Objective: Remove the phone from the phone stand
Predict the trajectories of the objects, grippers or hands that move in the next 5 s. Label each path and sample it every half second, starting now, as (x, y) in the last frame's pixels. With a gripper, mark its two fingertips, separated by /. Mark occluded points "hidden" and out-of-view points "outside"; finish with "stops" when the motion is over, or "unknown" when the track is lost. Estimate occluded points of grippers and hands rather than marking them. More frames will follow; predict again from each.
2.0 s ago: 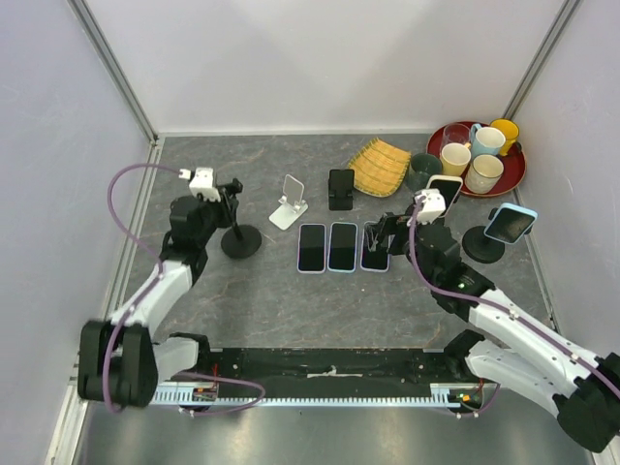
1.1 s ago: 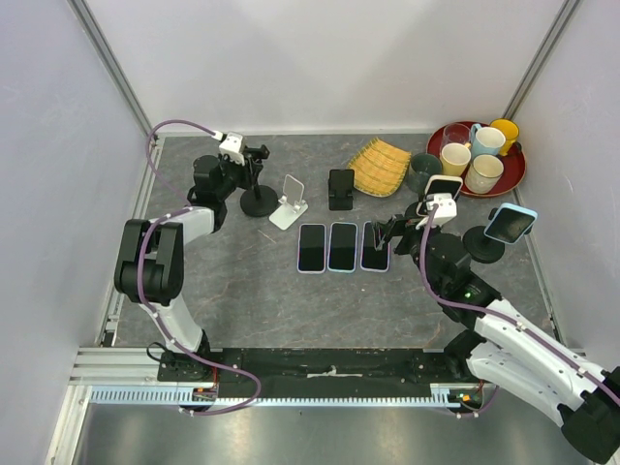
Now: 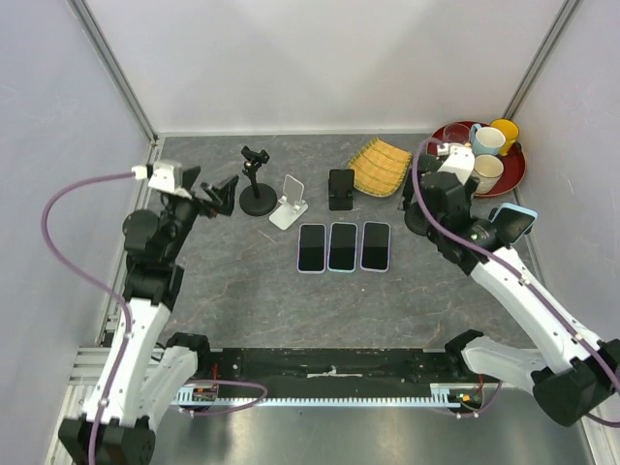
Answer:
black round-base phone stand: (430, 207) (430, 207) (430, 207) (430, 209) (426, 221) (415, 237) (385, 256) (334, 277) (312, 295) stops
phone in cream case: hidden (440, 196) (439, 196) (438, 198) (434, 207) (425, 221) (399, 238) (348, 257) (322, 275) (322, 278) (328, 280)
robot's left gripper: (201, 166)/(236, 174) (210, 214)/(243, 224) (207, 214)/(241, 226) (209, 215)/(243, 228) (221, 218)/(253, 235) (232, 219)/(261, 239) (241, 221)/(268, 244) (248, 224)/(272, 249) (258, 230)/(279, 257) (279, 250)/(293, 280) (292, 260)/(301, 291)
robot's right gripper: (411, 190)/(449, 197) (433, 176)/(467, 188) (427, 179)/(458, 187) (428, 180)/(459, 187) (430, 189)/(461, 194) (416, 203)/(448, 204) (392, 222)/(419, 213) (332, 253)/(349, 231) (309, 279)/(319, 252) (310, 284)/(318, 255) (318, 285)/(329, 256)

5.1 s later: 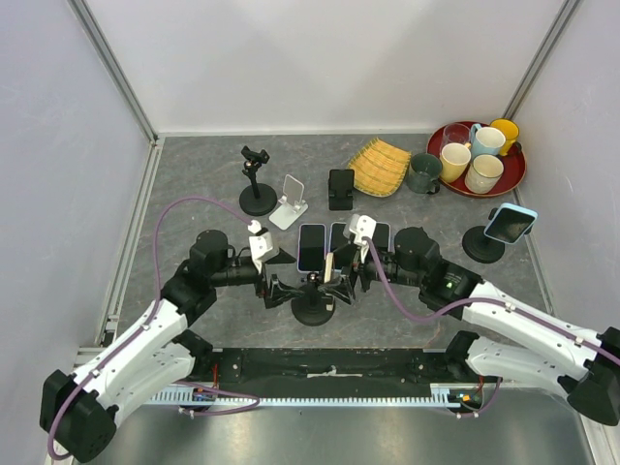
black round-base phone stand: (313, 298) (313, 298) (313, 298) (315, 301) (311, 294) (303, 284) (302, 283) (302, 283) (301, 283) (303, 289) (299, 289)
phone in cream case: (329, 281) (329, 282) (329, 282) (331, 285) (325, 272) (313, 258) (312, 257) (312, 256) (311, 255) (318, 259) (318, 258)
robot's left gripper: (296, 261)/(304, 292) (312, 258)/(315, 292) (320, 271)/(321, 298) (321, 282)/(322, 290) (313, 272)/(316, 280) (300, 262)/(306, 269) (300, 261)/(306, 268) (300, 261)/(306, 268) (300, 260)/(306, 267) (305, 263)/(311, 269) (305, 262)/(310, 269)
robot's right gripper: (320, 286)/(331, 254) (328, 273)/(344, 239) (333, 269)/(352, 237) (335, 269)/(355, 238) (342, 264)/(365, 235) (319, 266)/(342, 239) (303, 256)/(324, 238) (304, 248)/(317, 238) (307, 244)/(310, 242) (317, 249)/(320, 247) (319, 248)/(322, 246)

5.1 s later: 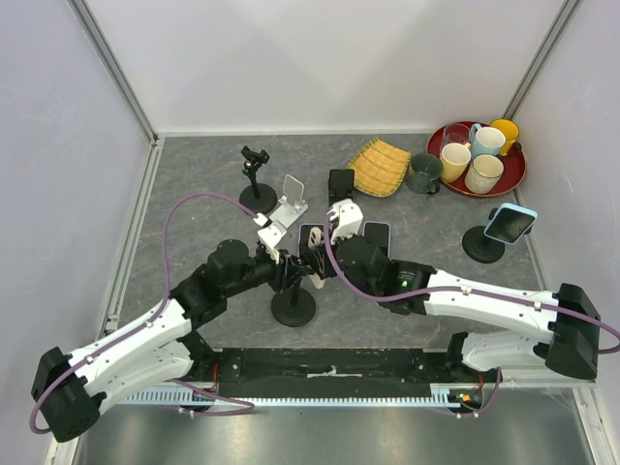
black round-base phone stand: (296, 289) (293, 286) (292, 286) (290, 285) (274, 275) (267, 274) stops
phone in cream case: (317, 258) (311, 255) hidden hidden (403, 237) (411, 247) (414, 241) (416, 241) (414, 242) (413, 243) (409, 244)
robot's left gripper: (300, 259)/(306, 265) (296, 258)/(303, 264) (298, 259)/(305, 265) (297, 262)/(304, 269) (274, 255)/(281, 261) (267, 254)/(275, 260) stops
robot's right gripper: (317, 246)/(320, 244) (316, 242)/(320, 241) (317, 237)/(321, 236) (349, 203)/(353, 203) (400, 222)/(404, 221) (411, 231)/(414, 230) (410, 226)/(421, 226) (411, 234)/(424, 234) (402, 243)/(421, 245) (398, 235)/(429, 241) (399, 236)/(428, 248)

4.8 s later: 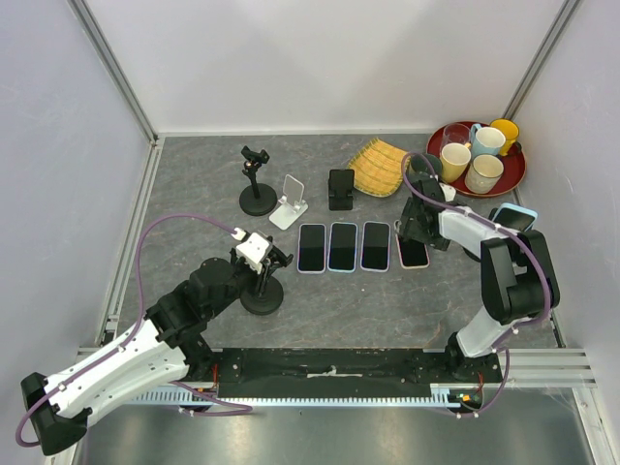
black round-base phone stand: (264, 276) (265, 277) (265, 274) (235, 239) (220, 200) (214, 186) stops
robot's left gripper: (268, 257)/(276, 263) (269, 258)/(277, 264) (267, 255)/(275, 261) (224, 215)/(233, 216) (208, 178)/(217, 177) (205, 162)/(214, 162) (188, 157)/(210, 156) (177, 160)/(212, 158) (212, 216)/(244, 226) (217, 227)/(249, 242) (217, 228)/(249, 243)
robot's right gripper: (405, 235)/(434, 246) (392, 242)/(420, 253) (395, 235)/(423, 246) (395, 218)/(424, 220) (382, 233)/(412, 227) (384, 234)/(414, 229) (385, 230)/(416, 225) (407, 212)/(444, 214) (467, 195)/(506, 211) (508, 192)/(541, 216) (503, 196)/(536, 218)

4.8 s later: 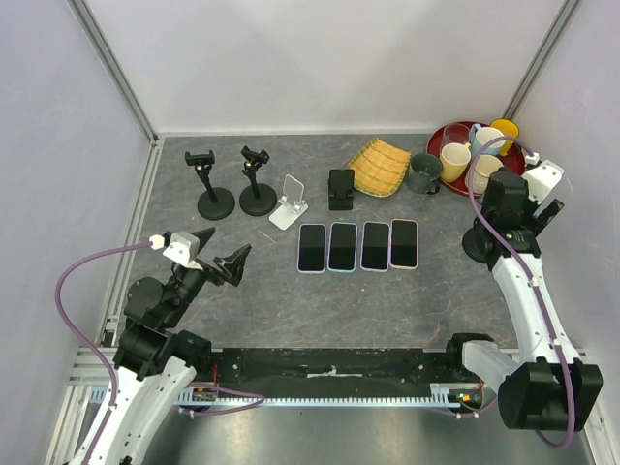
black round-base phone stand: (492, 236) (486, 238) (462, 237) (399, 250) (335, 279) (308, 292) (308, 294) (309, 292) (310, 290) (310, 287) (309, 284)
phone in light blue case: hidden hidden hidden (414, 229) (350, 256) (323, 269) (326, 271) (329, 269) (331, 267) (326, 261) (321, 257)
robot's left gripper: (216, 227)/(249, 243) (217, 228)/(249, 243) (219, 228)/(251, 244) (225, 230)/(256, 245) (246, 237)/(272, 255) (261, 245)/(280, 265) (287, 261)/(297, 281) (313, 267)/(317, 285) (322, 277)/(323, 285) (317, 272)/(321, 279) (314, 268)/(320, 273)
robot's right gripper: (505, 195)/(538, 218) (504, 200)/(531, 217) (477, 202)/(510, 212) (401, 204)/(431, 196) (317, 258)/(335, 234) (305, 270)/(320, 244) (312, 265)/(331, 232) (328, 252)/(354, 222) (334, 250)/(361, 223) (329, 249)/(356, 226) (322, 253)/(344, 235)

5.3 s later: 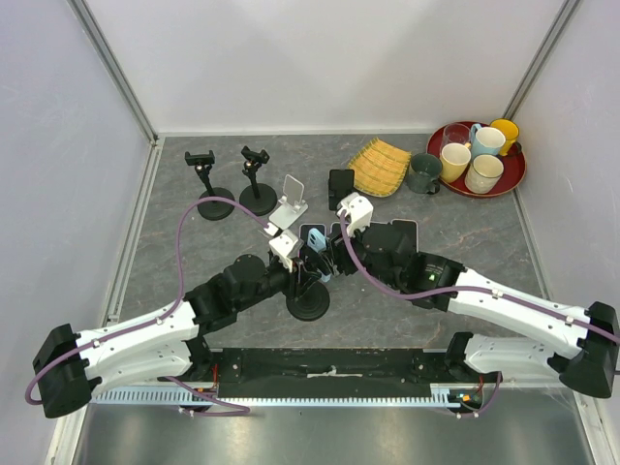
black round-base phone stand: (309, 284) (308, 284) (307, 287) (306, 290) (306, 291) (308, 292) (330, 283) (322, 287) (321, 287) (320, 285) (317, 284)
phone in light blue case: (319, 256) (318, 256) (318, 258) (321, 261) (321, 262) (326, 262) (347, 255) (335, 258) stops
robot's left gripper: (315, 268)/(321, 274) (315, 268)/(321, 274) (310, 270)/(316, 275) (307, 272)/(312, 275) (305, 272)/(309, 274) (301, 274)/(304, 276) (285, 270)/(294, 275) (316, 268)/(327, 285) (326, 273)/(331, 282) (325, 272)/(328, 276) (319, 267)/(323, 270)
robot's right gripper: (320, 251)/(337, 239) (312, 245)/(325, 237) (314, 246)/(317, 244) (316, 250)/(319, 248) (320, 250)/(324, 249) (325, 250)/(328, 248) (345, 244)/(348, 242) (329, 249)/(332, 246) stops

